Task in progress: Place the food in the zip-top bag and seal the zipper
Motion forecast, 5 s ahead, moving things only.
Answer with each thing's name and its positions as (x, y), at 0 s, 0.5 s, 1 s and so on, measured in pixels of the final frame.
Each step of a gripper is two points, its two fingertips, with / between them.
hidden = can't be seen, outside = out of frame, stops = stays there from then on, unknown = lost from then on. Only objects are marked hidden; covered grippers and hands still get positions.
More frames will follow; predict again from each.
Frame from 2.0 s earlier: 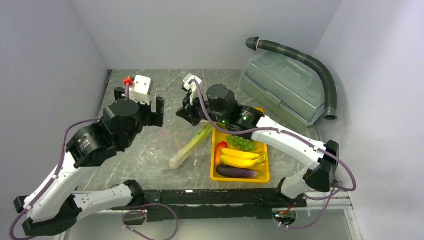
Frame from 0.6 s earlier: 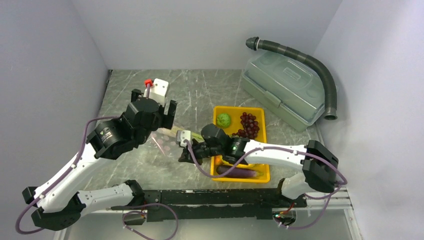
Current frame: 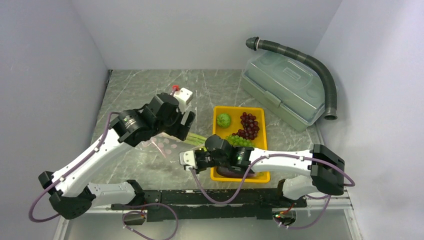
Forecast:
robot's left gripper: (170, 120)/(188, 130) (185, 133)/(200, 144) (190, 139)/(201, 150) (192, 140)/(203, 152) (192, 142)/(200, 153) (192, 147)/(192, 147) (191, 141)/(191, 141) (185, 134)/(185, 134) (183, 130)/(183, 130) stops
robot's right gripper: (182, 164)/(182, 164) (181, 167)/(181, 166) (181, 167)/(181, 167) (180, 168)/(180, 168) (179, 167)/(179, 167) (180, 167)/(180, 167) (182, 165)/(182, 157) (193, 153)/(198, 140) (207, 119)/(217, 113) (204, 122)/(212, 118) (206, 139)/(212, 136)

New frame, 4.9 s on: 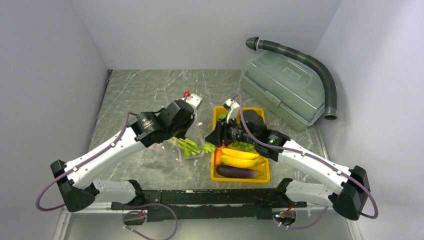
round green fruit: (224, 120) (224, 120) (224, 120) (224, 120) (224, 121) (226, 121) (216, 119) (201, 127) (188, 136) (182, 134) hidden
robot's left gripper: (183, 128)/(183, 128) (181, 124)/(181, 124) (178, 125)/(178, 125) stops
robot's right gripper: (206, 138)/(211, 135) (227, 137)/(240, 135) (236, 126)/(251, 125) (222, 118)/(237, 117) (218, 118)/(232, 117) (220, 119)/(232, 119) (213, 114)/(227, 111) (195, 131)/(206, 123) (184, 139)/(194, 131) (177, 137)/(189, 130) (175, 134)/(190, 124)

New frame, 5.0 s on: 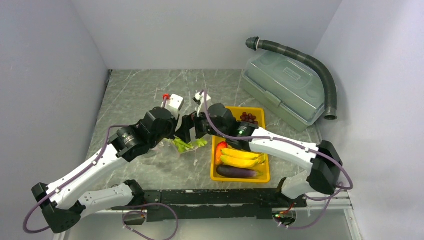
yellow banana bunch: (242, 158) (242, 158) (242, 158) (242, 158) (242, 158) (238, 158) (238, 141) (233, 130) (229, 120) stops
robot's right gripper: (176, 133)/(191, 124) (196, 131)/(211, 122) (225, 143)/(238, 139) (252, 152)/(266, 152) (262, 151)/(271, 152) (258, 154)/(259, 154) (260, 137)/(261, 138) (258, 119)/(260, 119) (247, 112)/(248, 112) (239, 111)/(248, 112) (238, 107)/(251, 108)

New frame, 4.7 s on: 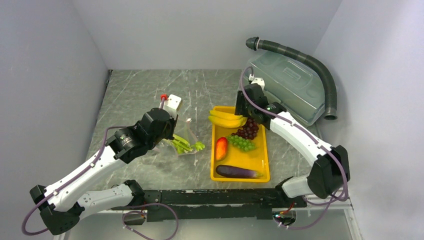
red-orange mango: (221, 149) (221, 149) (221, 148) (222, 148) (222, 143) (217, 135) (199, 135) (186, 136) (182, 135) hidden (161, 145)
robot's right gripper: (238, 109)/(250, 110) (233, 115)/(246, 116) (223, 142)/(234, 142) (218, 147)/(229, 147) (220, 145)/(229, 145) (216, 132)/(225, 130) (194, 137)/(202, 132) (184, 141)/(191, 135) (174, 138)/(187, 128) (179, 137)/(193, 126) (213, 141)/(231, 132)

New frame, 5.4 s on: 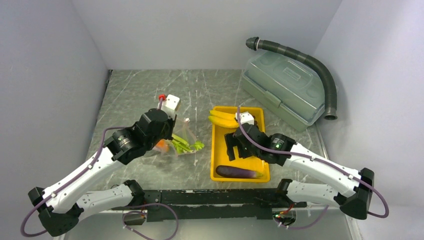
purple eggplant: (238, 172) (238, 172) (236, 172) (235, 167) (233, 160) (225, 147) (207, 143) (192, 141) (174, 138) (166, 136) (166, 136)
robot's right gripper: (228, 152)/(247, 146) (234, 165)/(248, 161) (229, 171)/(244, 166) (229, 172)/(241, 167) (229, 161)/(237, 158) (221, 150)/(229, 147) (204, 149)/(211, 144) (190, 149)/(196, 144) (178, 146)/(193, 137) (186, 141)/(202, 131) (195, 146)/(210, 141)

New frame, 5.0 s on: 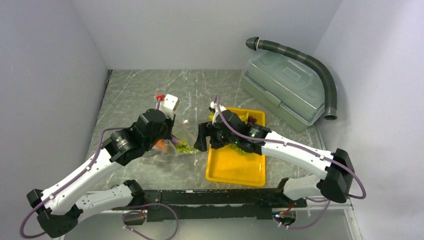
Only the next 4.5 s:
clear zip-top bag: (168, 140) (168, 140) (170, 139) (174, 135) (169, 136) (175, 136) (172, 137) (180, 133) (167, 130) (162, 141)
celery stalk: (176, 143) (176, 143) (176, 143) (175, 139) (172, 139) (176, 139) (176, 140) (179, 136) (168, 131) (166, 142)
round green fruit: hidden hidden hidden hidden (170, 159) (179, 161) (169, 160) hidden (153, 143) (148, 154)
red-orange mango: (159, 145) (159, 145) (159, 145) (179, 143) (178, 143) (187, 146) (180, 144) (191, 138) (174, 134) (163, 148)
purple eggplant: (166, 136) (166, 136) (166, 135) (172, 138) (165, 149) (171, 150) (165, 149) (178, 136) (162, 134) (156, 141)
robot's left gripper: (172, 123)/(172, 123) (172, 123)/(172, 123) (172, 123)/(172, 123) (167, 121)/(167, 121) (161, 118)/(161, 118) (166, 119)/(166, 119) (168, 121)/(168, 121) (174, 121)/(174, 121) (163, 112)/(163, 112) (163, 116)/(163, 116)
robot's right gripper: (195, 146)/(210, 141) (186, 137)/(196, 135) (190, 130)/(190, 130) (180, 110)/(180, 110) (181, 96)/(181, 96) (177, 103)/(177, 103) (180, 108)/(180, 108) (172, 108)/(173, 108) (162, 99)/(162, 99) (181, 119)/(181, 119)

